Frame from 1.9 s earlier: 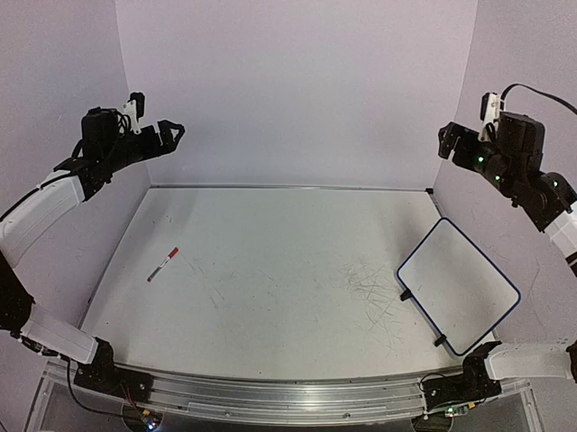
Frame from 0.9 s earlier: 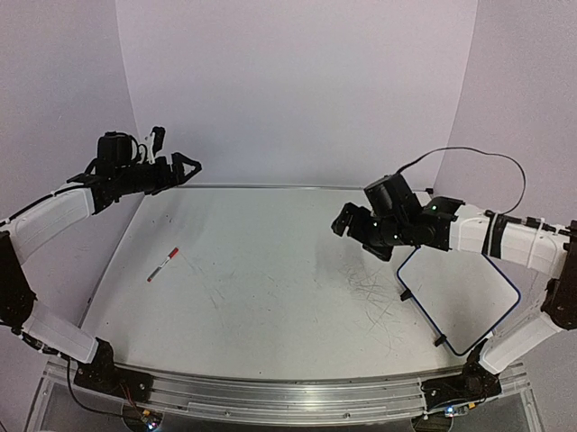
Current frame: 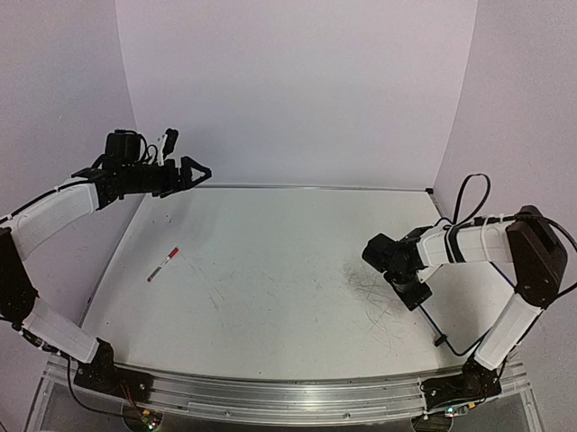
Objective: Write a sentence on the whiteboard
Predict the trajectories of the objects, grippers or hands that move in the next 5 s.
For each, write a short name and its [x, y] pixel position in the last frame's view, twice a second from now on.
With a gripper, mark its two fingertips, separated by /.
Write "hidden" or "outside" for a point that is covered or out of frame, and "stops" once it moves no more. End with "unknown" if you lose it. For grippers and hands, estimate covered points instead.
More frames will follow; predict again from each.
blue-framed whiteboard: [457, 285] [457, 285] [457, 285] [456, 284] [416, 269] [348, 256] [310, 250] [308, 254] stops
left gripper: [211, 172]/[211, 175] [213, 172]/[213, 175] [210, 179]/[210, 183] [206, 179]/[206, 183] [199, 177]/[200, 180] [192, 175]/[192, 178] [187, 173]/[188, 177] [185, 171]/[186, 175] [187, 174]/[188, 177] [188, 180]/[188, 183] [190, 181]/[191, 185]
right gripper: [404, 295]/[395, 284] [408, 294]/[400, 286] [408, 293]/[403, 287] [407, 292]/[403, 287] [376, 290]/[372, 284] [325, 298]/[322, 291] [295, 303]/[293, 296] [291, 308]/[290, 301] [289, 312]/[288, 303] [325, 304]/[324, 294] [343, 298]/[340, 288]

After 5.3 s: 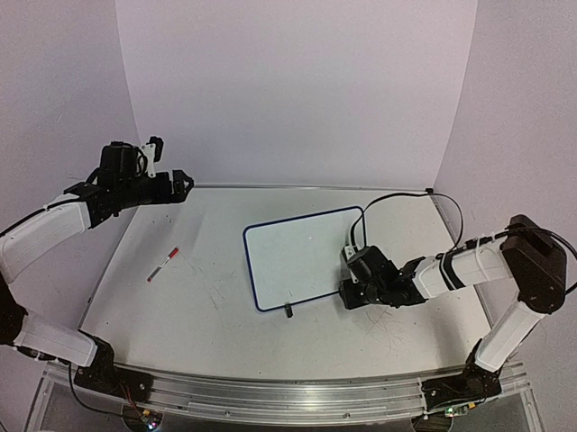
white marker pen: [161, 266] [161, 266] [161, 266] [161, 266] [161, 266] [163, 267] [169, 254] [189, 221] [230, 189] [238, 184] [238, 183]
red marker cap: [173, 252] [173, 252] [173, 252] [173, 252] [173, 252] [173, 252] [175, 237] [191, 199] [226, 160] [231, 155] [230, 155]
left gripper: [192, 181]/[193, 185] [191, 179]/[192, 183] [192, 182]/[193, 185] [187, 227]/[188, 223] [173, 255]/[169, 249] [173, 261]/[165, 257] [173, 248]/[170, 245] [191, 213]/[189, 210] [229, 177]/[227, 176] [237, 172]/[234, 171] [237, 171]/[234, 171]
right gripper: [345, 295]/[343, 286] [348, 294]/[346, 287] [353, 296]/[351, 288] [349, 272]/[347, 264] [349, 243]/[348, 239] [353, 228]/[354, 225] [346, 230]/[347, 227] [314, 238]/[315, 235] [248, 226]/[251, 224] [230, 197]/[235, 196] [231, 191]/[237, 189]

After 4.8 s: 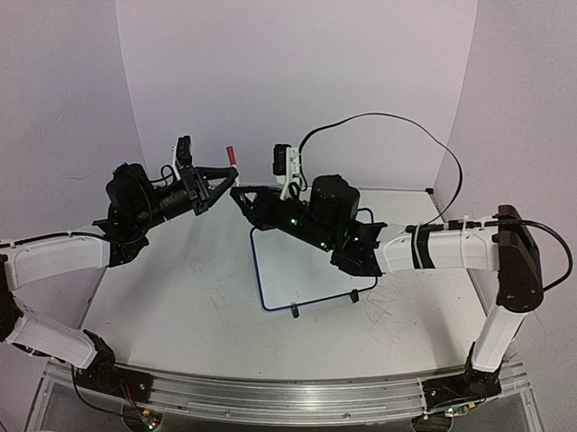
white marker pen: [238, 185] [249, 191] [274, 210] [299, 229] [307, 241] [307, 244] [304, 237] [302, 193] [300, 178] stops
red marker cap: [231, 156] [238, 165] [258, 189] [278, 213] [284, 228] [283, 230] [280, 224] [277, 185] [270, 172] stops
left gripper: [237, 173]/[234, 172] [244, 180]/[243, 179] [259, 202]/[262, 195] [275, 224]/[281, 212] [285, 235]/[289, 223] [288, 232]/[289, 226] [285, 224]/[287, 219] [282, 184]/[282, 178] [275, 171]/[275, 165] stops
right gripper: [231, 192]/[236, 190] [245, 200]/[250, 197] [273, 219]/[278, 215] [302, 239]/[306, 233] [312, 250]/[316, 243] [311, 254]/[316, 247] [305, 260]/[331, 235] [304, 203]/[307, 198] [300, 182]/[302, 176] [295, 181]/[297, 175] [295, 175]/[297, 170]

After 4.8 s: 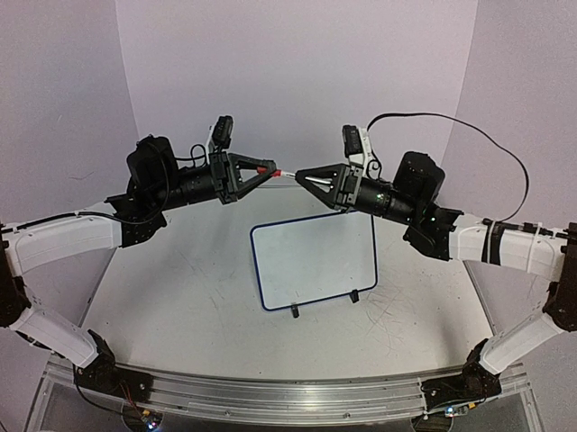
white marker pen: [299, 176] [298, 172] [310, 175] [342, 175] [374, 176] [388, 189] [399, 186] [397, 187] [395, 189] stops
red marker cap: [269, 172] [268, 168] [256, 168] [220, 162] [186, 160] [201, 252] [205, 283] [204, 290] stops
left gripper: [275, 170]/[274, 164] [273, 167]/[273, 162] [263, 167]/[262, 161] [226, 162]/[224, 156] [192, 160]/[190, 155] [205, 254]/[206, 249] [210, 285]/[211, 281] [209, 293]/[211, 287] [209, 294]/[211, 288] [207, 293]/[212, 287] [200, 293]/[211, 285]
right gripper: [296, 176]/[298, 172] [295, 171]/[297, 167] [302, 175]/[305, 170] [335, 175]/[337, 171] [367, 176]/[370, 173] [380, 189]/[383, 185] [392, 186]/[395, 182] [390, 188]/[393, 184] [388, 190]/[391, 186] stops

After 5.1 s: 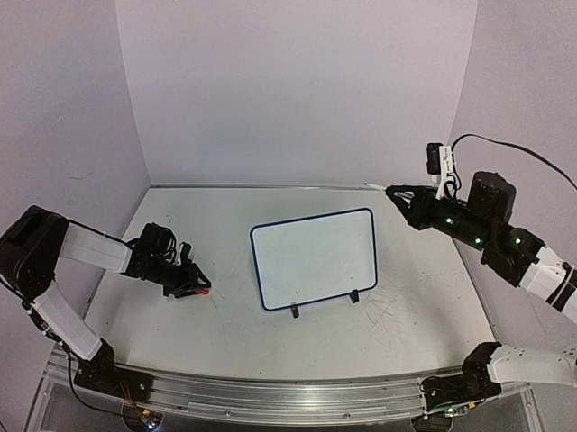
white marker pen: [393, 192] [395, 191] [368, 199] [320, 210] [301, 220] [296, 228] [293, 235] [287, 247] [284, 244] stops
red marker cap: [202, 292] [197, 297] [196, 303] stops
left gripper: [197, 293]/[210, 284] [187, 286]/[203, 277] [213, 257]/[216, 251] [238, 262]/[237, 257] [256, 267]/[254, 262] [263, 263]/[261, 259] stops
right gripper: [386, 192]/[389, 187] [388, 192]/[391, 187] [360, 200]/[363, 194] [313, 211]/[316, 206] [294, 222]/[297, 217] [288, 230]/[291, 225] [285, 237]/[288, 232] [278, 249]/[281, 243] [275, 246]/[278, 240] [273, 241]/[276, 236] [273, 241]/[276, 237]

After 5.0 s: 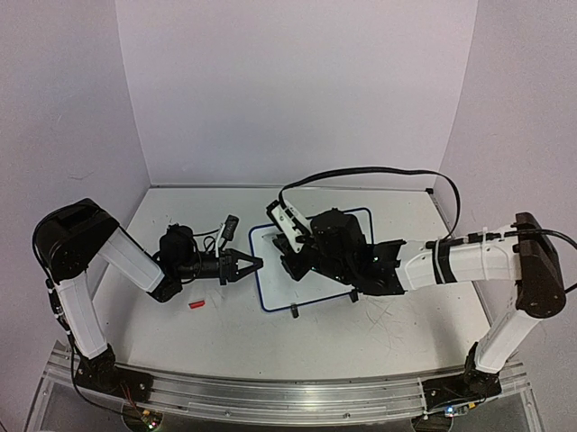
white marker pen: [282, 240] [282, 240] [282, 243] [281, 249] [281, 243] [280, 240] [279, 242] [279, 243] [279, 246] [279, 255] [279, 261]
right gripper: [273, 241]/[276, 237] [273, 241]/[276, 237] [273, 243]/[275, 239] [272, 250]/[274, 246] [271, 244]/[274, 240] [271, 241]/[274, 237] [271, 243]/[273, 238] [270, 244]/[273, 240] [270, 247]/[273, 243] [270, 256]/[273, 251] [270, 262]/[273, 257]

